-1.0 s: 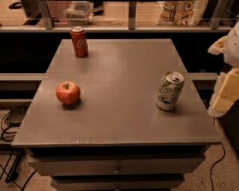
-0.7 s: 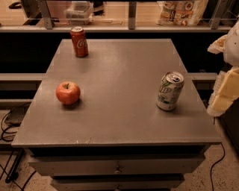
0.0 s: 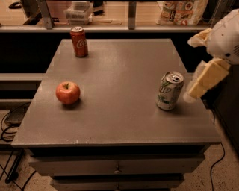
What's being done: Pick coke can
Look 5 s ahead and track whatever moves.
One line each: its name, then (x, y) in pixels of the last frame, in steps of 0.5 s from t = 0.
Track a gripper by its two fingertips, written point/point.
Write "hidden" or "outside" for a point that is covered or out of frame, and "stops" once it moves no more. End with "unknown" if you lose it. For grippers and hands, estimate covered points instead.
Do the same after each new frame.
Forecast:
robot gripper: (187, 98)/(189, 43) (164, 86)/(170, 34) (138, 73)/(149, 25) (136, 73)/(148, 25) (127, 71)/(141, 26) (114, 68)/(131, 28) (102, 65)/(121, 30) (91, 62)/(112, 29) (83, 59)/(105, 28) (81, 57)/(102, 29) (75, 54)/(95, 29)

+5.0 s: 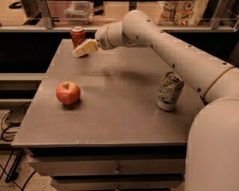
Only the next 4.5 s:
red coke can: (80, 42) (80, 42) (80, 42) (80, 42) (80, 42) (79, 42) (79, 42) (78, 42) (78, 37) (81, 21)
robot gripper: (75, 54)/(95, 29) (70, 51)/(89, 29) (66, 49)/(85, 29) (62, 47)/(80, 28) (62, 47)/(79, 27) (63, 46)/(79, 28) (66, 44)/(78, 30) (69, 42)/(77, 32) (69, 37)/(77, 28) (70, 20)/(78, 12)

